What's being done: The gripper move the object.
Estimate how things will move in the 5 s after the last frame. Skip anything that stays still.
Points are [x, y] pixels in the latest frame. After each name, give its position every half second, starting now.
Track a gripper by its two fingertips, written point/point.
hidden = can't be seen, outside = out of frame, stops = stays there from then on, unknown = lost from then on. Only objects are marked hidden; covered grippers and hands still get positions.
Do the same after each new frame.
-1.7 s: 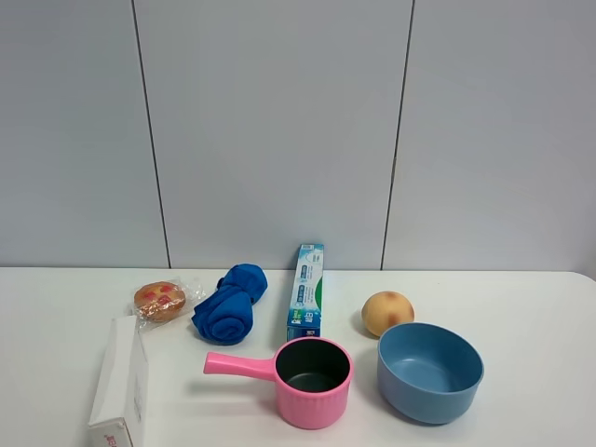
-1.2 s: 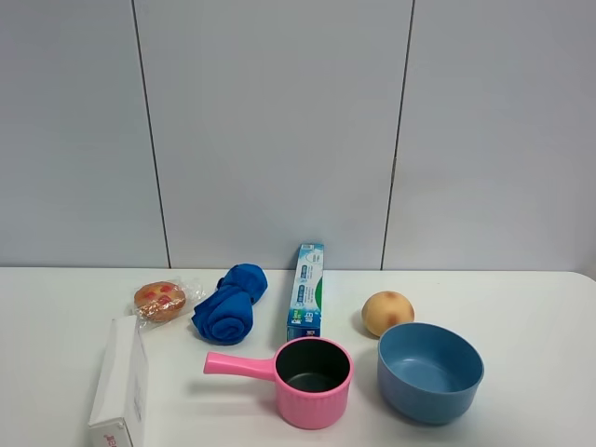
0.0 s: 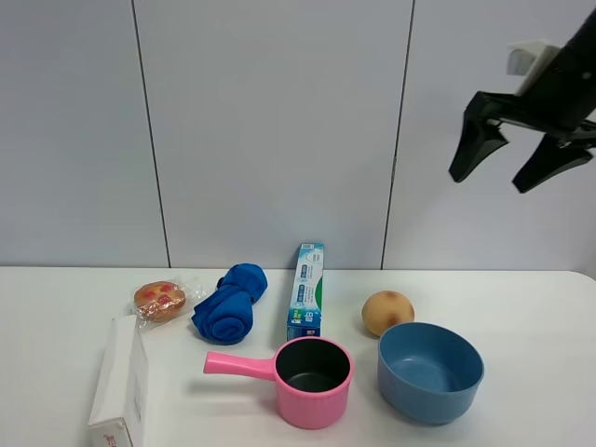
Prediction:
round tan bread bun: [387, 314] [387, 314] [387, 314] [385, 315] [387, 315] [390, 314] [391, 315] [392, 294] [366, 168] [301, 228] [306, 291]
black robot gripper: [455, 180]/[520, 190] [389, 243]/[444, 235] [378, 282]/[430, 270] [351, 308]/[401, 291] [361, 326]/[407, 299] [376, 328]/[417, 298] [381, 330]/[410, 304] [389, 303]/[400, 289] [364, 180]/[375, 169] [300, 240]/[311, 225] [306, 302]/[314, 286]

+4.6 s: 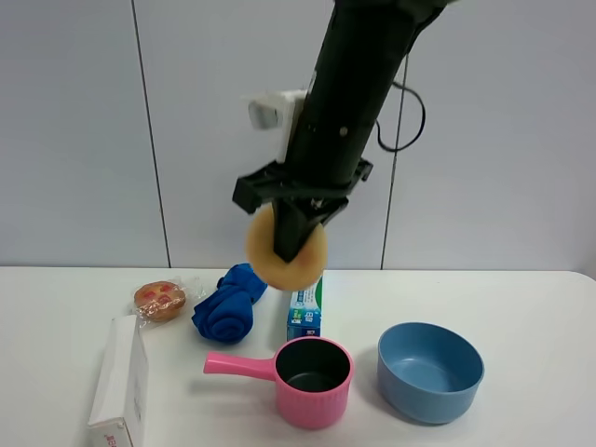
round tan bread bun: [287, 248] [311, 301] [311, 332] [311, 352] [313, 371] stops
black robot gripper: [286, 260]/[297, 244] [311, 313]/[319, 296] [312, 343]/[319, 325] [308, 350]/[332, 325] [300, 335]/[340, 303] [307, 233]/[349, 209] [404, 99]/[453, 85] outside outside outside outside

